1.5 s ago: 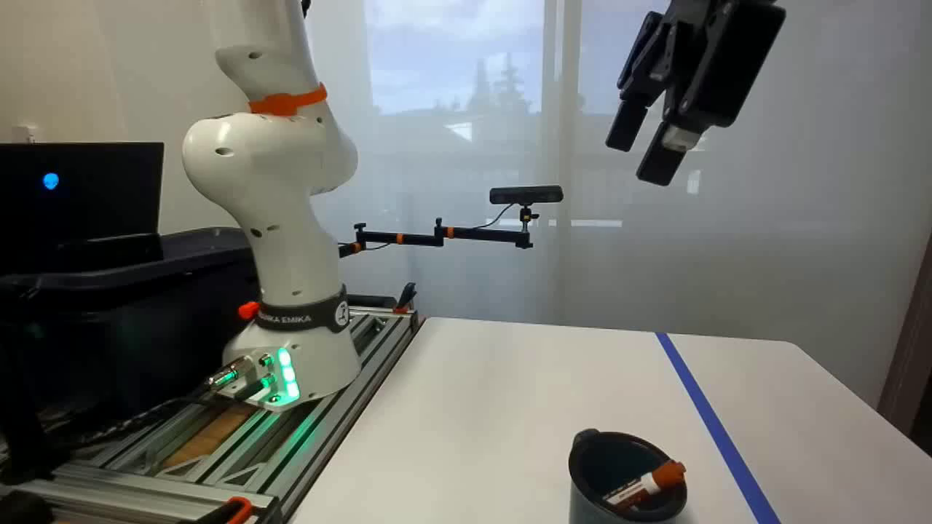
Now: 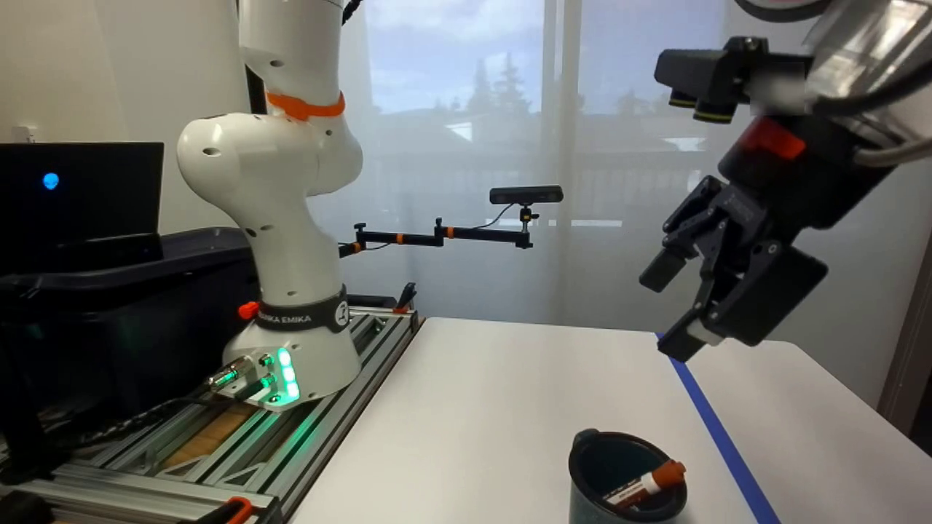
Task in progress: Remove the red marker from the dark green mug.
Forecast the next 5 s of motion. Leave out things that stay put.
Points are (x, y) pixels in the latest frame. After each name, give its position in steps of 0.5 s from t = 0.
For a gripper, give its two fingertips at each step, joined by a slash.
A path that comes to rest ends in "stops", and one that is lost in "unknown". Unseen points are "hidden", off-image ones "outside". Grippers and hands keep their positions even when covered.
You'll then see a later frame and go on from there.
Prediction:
red marker: (638, 489) (638, 489) (638, 489) (638, 489) (638, 489) (638, 489) (638, 489) (637, 490) (636, 491) (635, 466) (632, 398)
gripper: (667, 355)/(646, 292) (658, 413)/(654, 349) (658, 425)/(654, 359) (661, 450)/(650, 382) (672, 491)/(654, 414) (667, 490)/(649, 423) (644, 480)/(639, 456) (649, 487)/(642, 458) (656, 492)/(649, 466) (666, 472)/(660, 455) (661, 374)/(655, 361)

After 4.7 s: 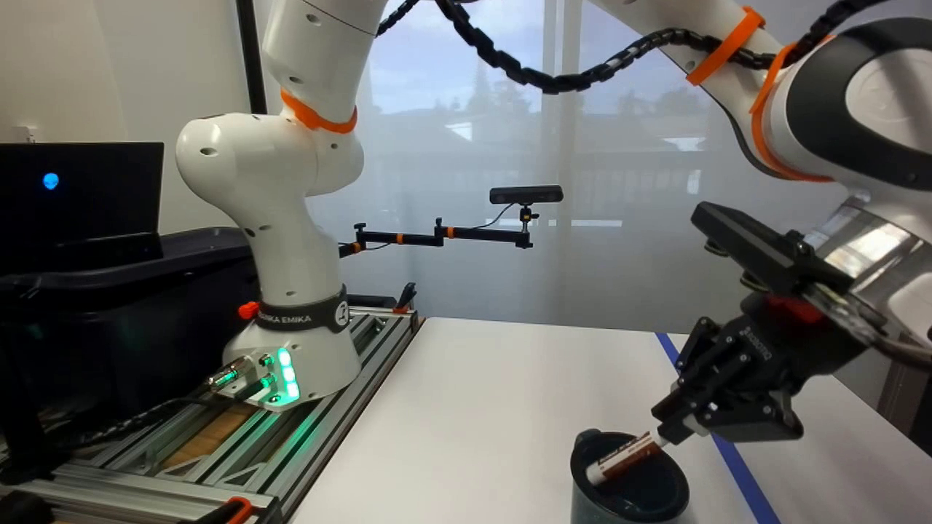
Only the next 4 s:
red marker: (635, 451) (631, 372) (650, 381) (667, 418) (682, 465) (699, 491) (705, 501) (710, 508) (714, 514)
gripper: (665, 441)/(659, 425) (663, 351)/(657, 339) (683, 371)/(675, 358) (697, 411)/(689, 397) (710, 468)/(700, 452) (732, 497)/(721, 481) (776, 514)/(739, 472) (836, 437)/(766, 383) (787, 344)/(741, 313)

